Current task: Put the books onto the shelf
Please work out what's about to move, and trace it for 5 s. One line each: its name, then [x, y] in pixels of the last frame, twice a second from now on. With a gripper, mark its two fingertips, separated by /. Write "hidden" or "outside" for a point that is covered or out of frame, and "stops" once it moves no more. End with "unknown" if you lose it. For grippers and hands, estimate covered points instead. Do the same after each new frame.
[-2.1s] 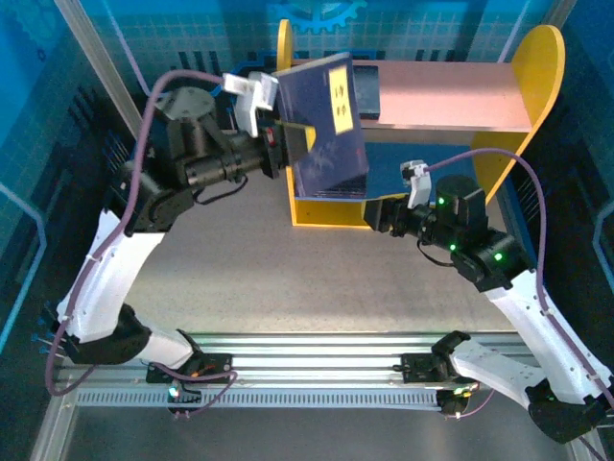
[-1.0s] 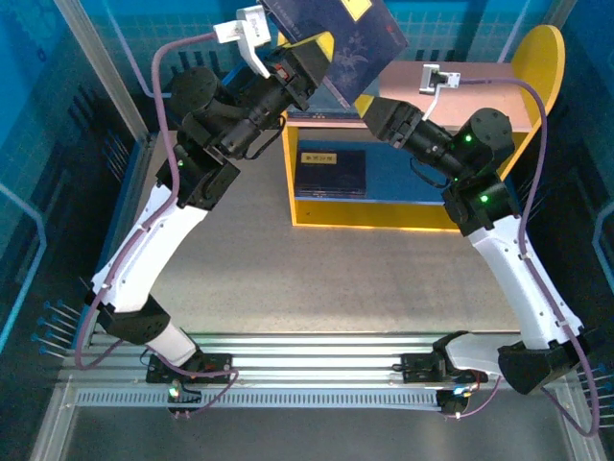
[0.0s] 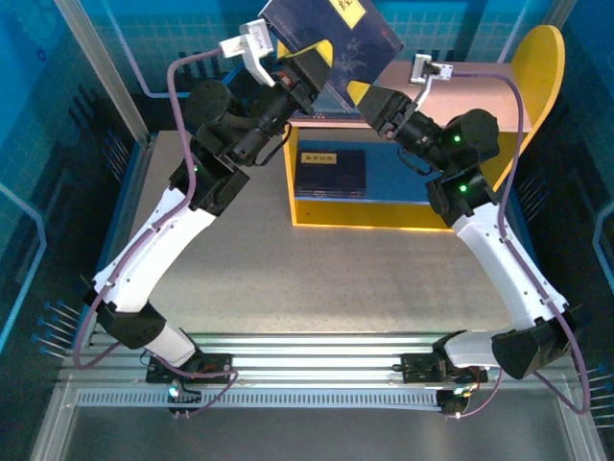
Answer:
dark blue book with yellow label: [332, 31] [349, 38] [362, 62] [354, 104] [333, 139] [319, 155] [309, 156] [301, 147] [302, 139] [332, 99] [358, 65]
robot's left gripper: [324, 44]/[327, 44] [321, 56]/[336, 54] [247, 92]/[269, 90] [261, 144]/[279, 146] [275, 158]/[288, 163] [282, 157]/[286, 160] [273, 158]/[274, 159] [268, 152]/[270, 153] [268, 148]/[270, 150] [258, 140]/[266, 142] [244, 140]/[252, 144]
robot's right gripper: [351, 86]/[352, 87] [361, 86]/[361, 86] [391, 102]/[392, 101] [384, 142]/[384, 141] [369, 164]/[369, 163] [357, 177]/[356, 175] [348, 180]/[349, 178] [349, 174]/[350, 173] [351, 167]/[351, 167] [381, 130]/[381, 130] [403, 99]/[403, 100]

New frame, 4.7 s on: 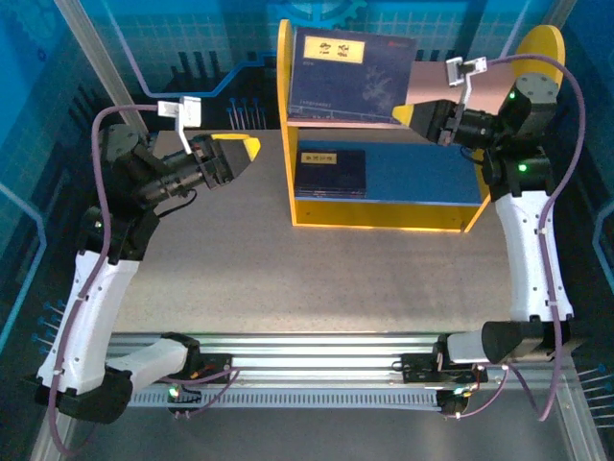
dark blue book with yellow label: [351, 76] [358, 63] [343, 69] [336, 74] [335, 77] [335, 80] stops
robot's left gripper: [249, 138]/[258, 142] [242, 146]/[251, 149] [241, 150]/[250, 153] [239, 151]/[249, 153] [239, 151]/[248, 153] [237, 151]/[247, 153] [235, 151]/[244, 154] stops
robot's right gripper: [396, 112]/[396, 112] [399, 94]/[399, 94] [379, 96]/[379, 96] [376, 102]/[377, 102] [374, 101]/[375, 102] [372, 98]/[375, 99] [373, 100]/[378, 102] [374, 102]/[382, 104] [374, 103]/[383, 104] [374, 102]/[383, 103] [370, 100]/[379, 101]

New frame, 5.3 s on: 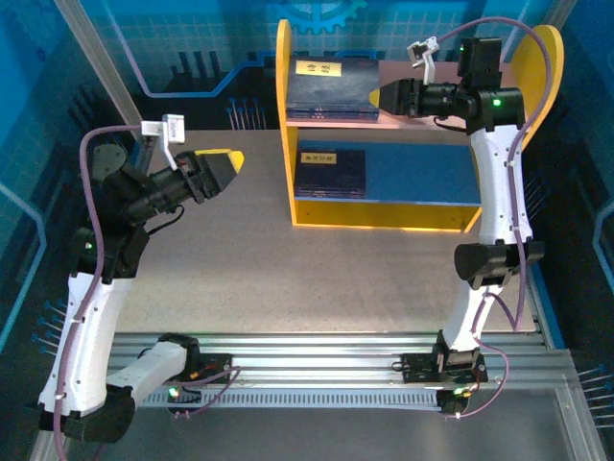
robot's left gripper: [231, 152]/[241, 155] [229, 153]/[239, 155] [219, 159]/[237, 160] [204, 161]/[233, 161] [191, 179]/[226, 174] [185, 213]/[222, 207] [182, 215]/[217, 211] [189, 216]/[222, 213] [199, 216]/[230, 215] stops
robot's right gripper: [370, 99]/[379, 100] [369, 99]/[379, 100] [395, 99]/[412, 100] [404, 173]/[434, 167] [415, 203]/[450, 202] [427, 212]/[465, 216] [416, 222]/[452, 222] [408, 222]/[442, 221] [402, 219]/[434, 218] [401, 213]/[434, 211] [401, 213]/[434, 211]

